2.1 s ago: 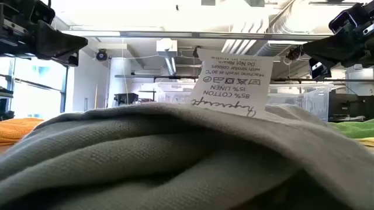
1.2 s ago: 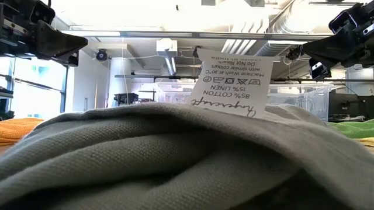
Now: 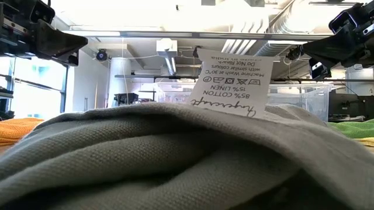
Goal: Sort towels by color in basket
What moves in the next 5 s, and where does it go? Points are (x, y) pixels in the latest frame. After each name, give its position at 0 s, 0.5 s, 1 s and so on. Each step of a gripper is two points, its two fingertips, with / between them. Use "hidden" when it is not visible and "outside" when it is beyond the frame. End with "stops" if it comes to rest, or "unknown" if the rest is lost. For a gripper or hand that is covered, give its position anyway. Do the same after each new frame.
magenta towel: hidden hidden hidden hidden hidden hidden hidden (189, 86) (193, 97) (199, 111) (199, 111)
robot's left gripper: (87, 42)/(87, 42) (89, 16)/(89, 16) (116, 47)/(115, 46) (134, 93)/(138, 93) (139, 138)/(143, 140) (197, 54)/(197, 54) (200, 26)/(200, 26) (192, 62)/(192, 62) (192, 70)/(196, 68) (200, 49)/(204, 47) (217, 33)/(219, 32)

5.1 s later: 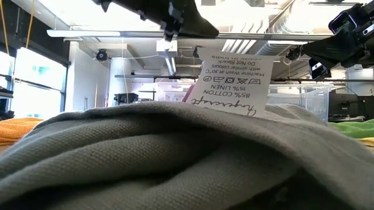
dark purple towel: hidden hidden hidden hidden hidden (195, 69) (194, 76) (193, 89) (192, 101) (192, 106) (192, 106)
robot's left gripper: (215, 37)/(217, 35) (206, 74)/(207, 73) (236, 105)/(240, 101) (218, 143)/(220, 148) (217, 88)/(218, 88) (208, 34)/(208, 34) (199, 81)/(199, 81) (200, 82)/(201, 85) (201, 70)/(205, 73) (237, 42)/(243, 39) (187, 47)/(193, 47)

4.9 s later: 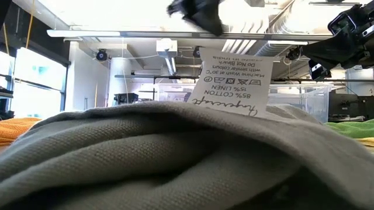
orange towel: (20, 131) (20, 131) (20, 132) (27, 132) (69, 112) (144, 72) (166, 54) (168, 50) (183, 50) (242, 46) (278, 73)
robot's left gripper: (214, 37)/(221, 37) (85, 48)/(93, 49) (20, 102)/(35, 99) (22, 141)/(33, 138) (102, 105)/(102, 105) (160, 60)/(160, 60) (169, 43)/(169, 43) (172, 37)/(172, 37) (168, 51)/(171, 49) (158, 73)/(161, 71) (163, 64)/(166, 61)
robot's right gripper: (302, 53)/(302, 53) (302, 53)/(302, 53) (302, 53)/(302, 53) (302, 53)/(302, 53) (300, 45)/(300, 45) (285, 47)/(284, 49) (248, 37)/(238, 46) (183, 27)/(181, 37) (182, 29)/(182, 30) (254, 27)/(254, 27) (278, 65)/(278, 64)

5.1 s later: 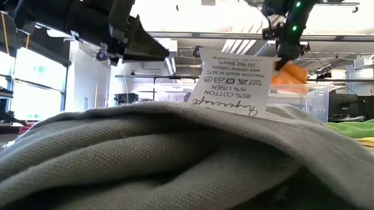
green towel: (351, 130) (351, 130) (351, 130) (351, 130) (351, 129) (309, 117) (278, 70) (281, 86) (291, 120) stops
robot's left gripper: (165, 57)/(169, 53) (167, 50)/(171, 46) (166, 50)/(169, 46) (165, 48)/(168, 44) (169, 51)/(172, 47) (171, 49)/(174, 45) stops
robot's right gripper: (278, 71)/(277, 69) (271, 70)/(272, 68) (282, 47)/(280, 48) (319, 106)/(320, 105) (322, 137)/(327, 135) (276, 115)/(277, 115) (257, 38)/(257, 37) (281, 68)/(281, 64) (272, 57)/(273, 56) (334, 65)/(328, 71) outside

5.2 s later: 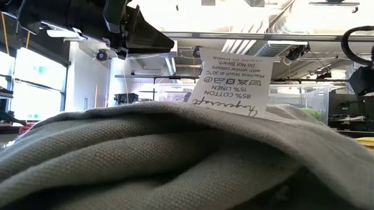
yellow towel: (366, 142) (331, 111) (296, 80) (279, 82) (283, 106) (282, 110) stops
robot's left gripper: (171, 49)/(174, 45) (172, 50)/(174, 46) (172, 49)/(175, 45) (172, 49)/(175, 45) (172, 48)/(175, 44) (172, 48)/(175, 44) (172, 48)/(175, 44) (172, 48)/(175, 44) (173, 75)/(170, 73) (155, 119)/(142, 115) (86, 100)/(20, 89)
robot's right gripper: outside (303, 76)/(303, 76) (270, 24)/(270, 24) (284, 69)/(284, 68) (278, 79)/(281, 76) (262, 67)/(264, 67) (264, 75)/(261, 77) (283, 80)/(277, 85) stops

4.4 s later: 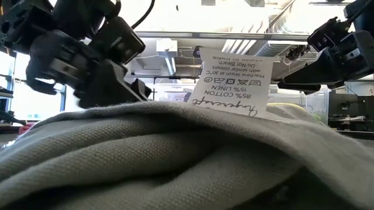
gray towel with label: (193, 160) (193, 160) (193, 160) (200, 159) (227, 154) (242, 147) (218, 71) (205, 58) (198, 70) (193, 84) (188, 97)
robot's left gripper: (161, 121)/(153, 118) (81, 115)/(16, 105) (126, 78)/(90, 52) (122, 128)/(80, 117) (138, 164)/(103, 169) (132, 162)/(131, 162) (179, 34)/(179, 34) (188, 30)/(189, 30) (181, 64)/(181, 64) (174, 77)/(177, 79) (178, 63)/(181, 64)
robot's right gripper: (284, 81)/(279, 85) (284, 81)/(279, 85) (284, 81)/(278, 85) (283, 82)/(278, 86) (282, 84)/(278, 87) (281, 84)/(277, 88) (278, 85)/(276, 88) stops

